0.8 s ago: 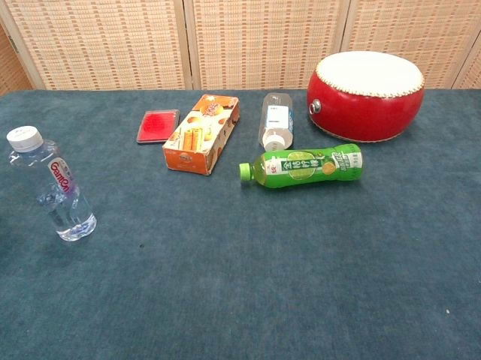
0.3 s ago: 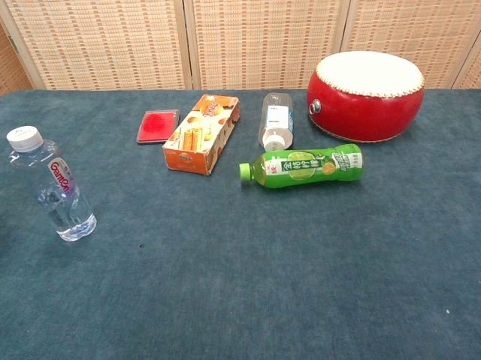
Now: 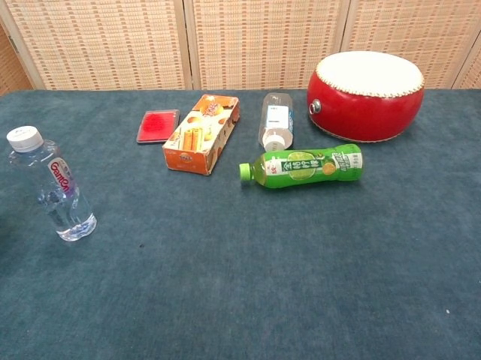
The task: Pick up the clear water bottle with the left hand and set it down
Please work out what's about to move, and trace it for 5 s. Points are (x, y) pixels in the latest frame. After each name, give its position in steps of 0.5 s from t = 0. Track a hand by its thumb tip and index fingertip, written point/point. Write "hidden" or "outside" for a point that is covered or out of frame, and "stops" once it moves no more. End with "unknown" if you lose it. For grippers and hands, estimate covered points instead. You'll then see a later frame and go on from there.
clear water bottle with red lettering: (53, 185) (53, 185) (60, 185) (65, 185) (47, 170) (9, 114) (32, 103) (29, 113) (36, 113) (35, 115) (7, 124)
black five-fingered robot hand: outside (32, 184)/(38, 115) (60, 178)/(57, 112) (80, 172)/(77, 117) (61, 143)/(67, 123) (22, 90)/(27, 72) (7, 31)/(13, 20) (5, 47)/(13, 34) (12, 50)/(22, 39) (16, 55)/(26, 45) (5, 66)/(12, 55)

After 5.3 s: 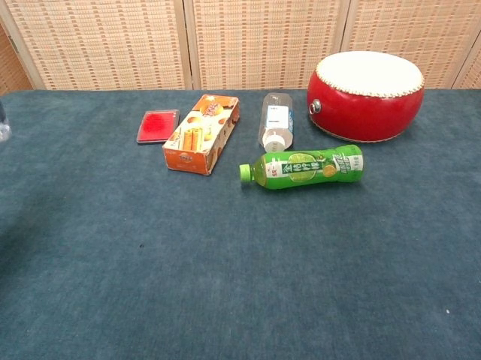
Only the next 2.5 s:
clear water bottle with red lettering: (2, 126) (8, 113) (15, 128) (36, 153) (45, 167) (52, 173)
black five-fingered robot hand: outside (1, 56)/(5, 39) (26, 88)/(32, 76) (55, 123)/(59, 105) (59, 136)/(56, 93) (60, 141)/(47, 76)

